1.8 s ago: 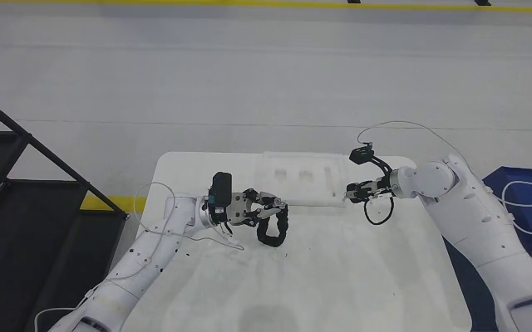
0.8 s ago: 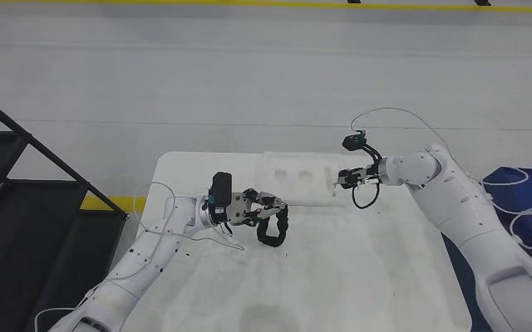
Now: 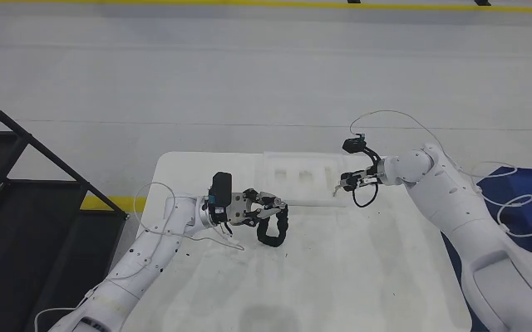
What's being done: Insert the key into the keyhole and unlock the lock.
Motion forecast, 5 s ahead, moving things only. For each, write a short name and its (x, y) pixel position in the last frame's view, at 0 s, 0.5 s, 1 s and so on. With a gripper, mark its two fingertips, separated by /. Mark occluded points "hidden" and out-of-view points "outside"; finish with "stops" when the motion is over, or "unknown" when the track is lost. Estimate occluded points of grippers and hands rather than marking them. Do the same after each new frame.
robot's right gripper: (339, 184)/(339, 184) (339, 187)/(339, 187) (337, 187)/(338, 187) (328, 188)/(341, 184) (326, 193)/(339, 190) (328, 195)/(335, 194) (327, 193)/(335, 190) (324, 186)/(336, 184) (326, 191)/(341, 188) (326, 192)/(341, 191) (325, 196)/(338, 195)

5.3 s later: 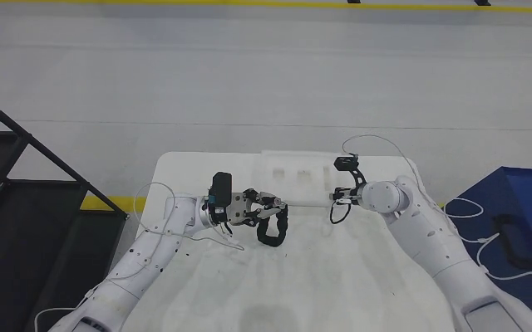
black chain lock: (273, 224) (273, 224) (273, 224) (273, 224) (273, 224) (273, 224) (280, 224) (288, 224) (297, 223) (300, 226) (300, 227)
small metal key: (332, 195) (332, 195) (334, 186) (333, 194) (335, 205) (334, 210) (332, 212) (330, 213) stops
robot's left gripper: (281, 201)/(281, 203) (281, 201)/(281, 203) (281, 201)/(281, 203) (281, 201)/(281, 203) (281, 201)/(281, 203) (281, 201)/(281, 203) (298, 220)/(298, 222) (306, 213)/(306, 215) (313, 204)/(313, 206) stops
robot's right gripper: (328, 197)/(332, 196) (331, 194)/(332, 194) (335, 185)/(335, 185) (335, 191)/(336, 191) (336, 206)/(336, 206) (337, 206)/(338, 205) (332, 214)/(333, 213) (328, 217)/(328, 216) (328, 213)/(329, 212) stops

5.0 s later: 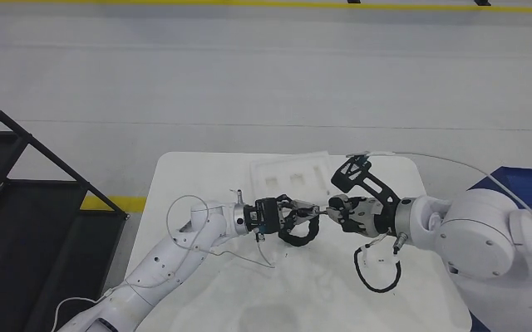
small metal key: (327, 212) (325, 211) (323, 212) (321, 209) (317, 209) (314, 215) (318, 207) (325, 203) (326, 200) (324, 205) (324, 206)
robot's right gripper: (326, 211)/(327, 211) (325, 209)/(326, 209) (323, 210)/(324, 210) (323, 208)/(324, 208) (318, 209)/(319, 208) (304, 220)/(325, 194) (317, 251)/(325, 186) (326, 251)/(333, 188) (320, 262)/(326, 195) (318, 261)/(324, 197) (321, 250)/(331, 187)

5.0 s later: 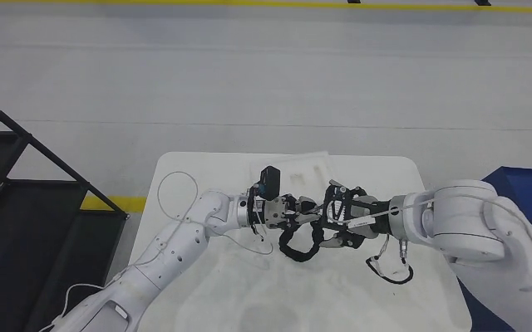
black chain lock: (301, 235) (300, 236) (300, 237) (300, 238) (300, 239) (304, 243) stops
small metal key: (324, 206) (323, 211) (322, 216) (322, 218) (321, 218) (321, 219) (318, 226) (314, 238) (316, 244) stops
robot's left gripper: (319, 209)/(319, 211) (319, 213)/(319, 215) (315, 218)/(315, 220) (314, 220)/(314, 221) (313, 219)/(313, 221) (316, 220)/(316, 221) (315, 224)/(315, 226) (306, 237)/(306, 238) (307, 210)/(308, 249) (281, 151)/(286, 198) (257, 111)/(263, 160)
robot's right gripper: (321, 250)/(331, 187) (325, 248)/(334, 184) (331, 242)/(330, 179) (325, 229)/(322, 204) (319, 217)/(319, 216) (317, 218)/(318, 217) (321, 224)/(324, 214) (332, 252)/(345, 196) (328, 248)/(340, 193) (321, 215)/(331, 164) (315, 171)/(324, 120)

